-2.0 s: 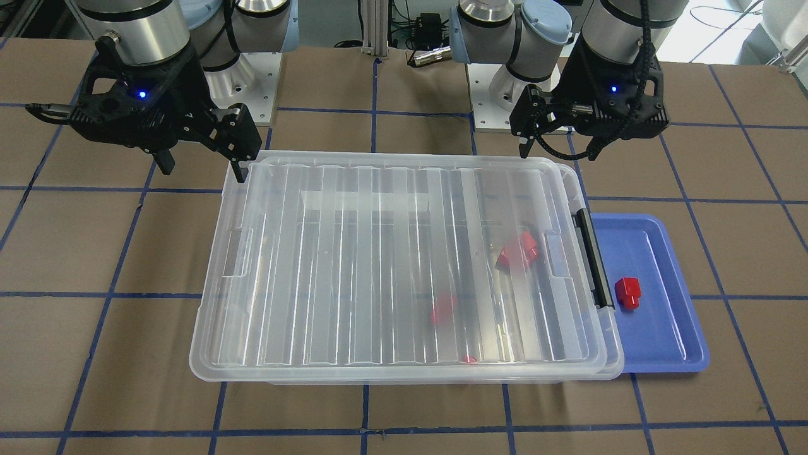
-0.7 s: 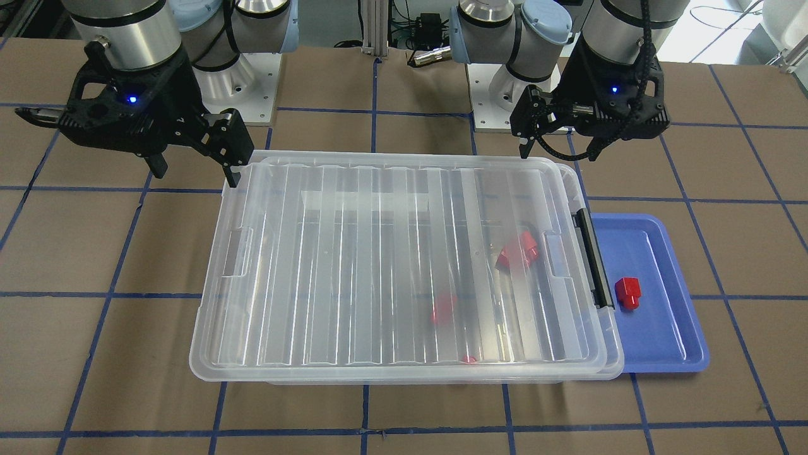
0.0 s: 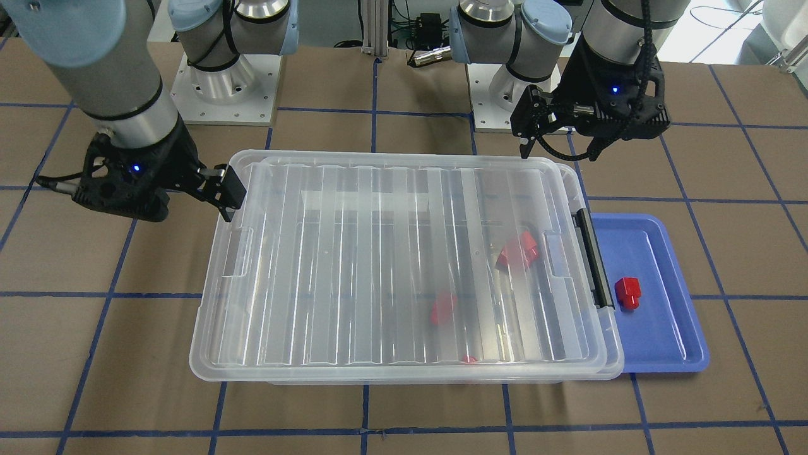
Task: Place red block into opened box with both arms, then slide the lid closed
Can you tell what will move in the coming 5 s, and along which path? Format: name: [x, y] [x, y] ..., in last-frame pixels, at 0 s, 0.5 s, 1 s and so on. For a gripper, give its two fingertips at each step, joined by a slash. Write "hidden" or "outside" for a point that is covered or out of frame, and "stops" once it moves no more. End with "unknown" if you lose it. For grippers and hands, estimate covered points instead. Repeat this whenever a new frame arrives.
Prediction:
clear plastic lid: [399, 263] [398, 263] [398, 263] [385, 263] [354, 263] [322, 263] [302, 262] [285, 261] [271, 260] stops
robot's left gripper: [586, 158]/[525, 155] [586, 158]/[525, 156] [586, 158]/[525, 155] [586, 158]/[525, 155] [586, 158]/[525, 155] [587, 158]/[526, 156] [587, 158]/[525, 156] [586, 158]/[525, 156] [588, 157]/[527, 154] [621, 171]/[559, 165] [682, 189]/[623, 182]
robot's right gripper: [226, 214]/[166, 203] [238, 250]/[180, 246] [231, 251]/[173, 249] [212, 254]/[151, 253] [181, 258]/[117, 253] [148, 258]/[83, 251] [102, 256]/[36, 245] [94, 254]/[29, 242] [121, 243]/[54, 236] [211, 191]/[140, 193] [236, 177]/[166, 181]

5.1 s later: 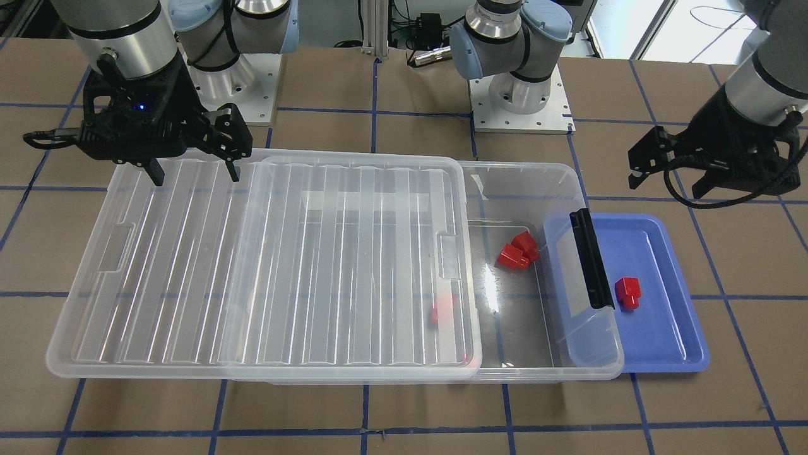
red block: [629, 293] [629, 293] [629, 293] [629, 293] [634, 294] [655, 295] [641, 291] [589, 281] [542, 274] [529, 280] [519, 287]
robot's left gripper: [689, 195]/[631, 186] [702, 250]/[652, 238] [684, 274]/[639, 263] [656, 288]/[616, 277] [641, 294]/[611, 286] [641, 292]/[625, 288] [680, 283]/[660, 278] [595, 258]/[574, 255] [547, 267]/[527, 264] [528, 273]/[510, 271] [522, 283]/[505, 282]

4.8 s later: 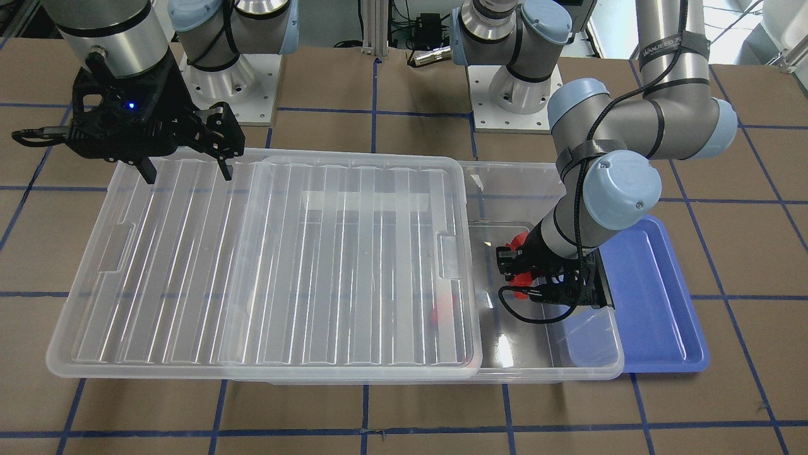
clear plastic lid: [271, 260] [271, 260] [271, 260] [271, 260] [277, 261] [284, 261] [314, 262] [368, 262] [399, 262] stops
red block: [521, 283] [516, 292] [510, 294] [505, 297] stops
robot's left gripper: [524, 277]/[507, 276] [519, 288]/[502, 287] [541, 283]/[498, 282] [566, 231]/[509, 227] [580, 171]/[512, 165] [574, 173]/[510, 162] [594, 172]/[530, 164] stops
robot's right gripper: [227, 176]/[157, 179] [188, 177]/[119, 177] [119, 182]/[50, 181] [85, 206]/[21, 205] [82, 225]/[20, 226] [94, 228]/[34, 230] [129, 232]/[70, 234] [184, 233]/[126, 235] [216, 228]/[158, 233] [209, 178]/[142, 185] [218, 163]/[149, 168]

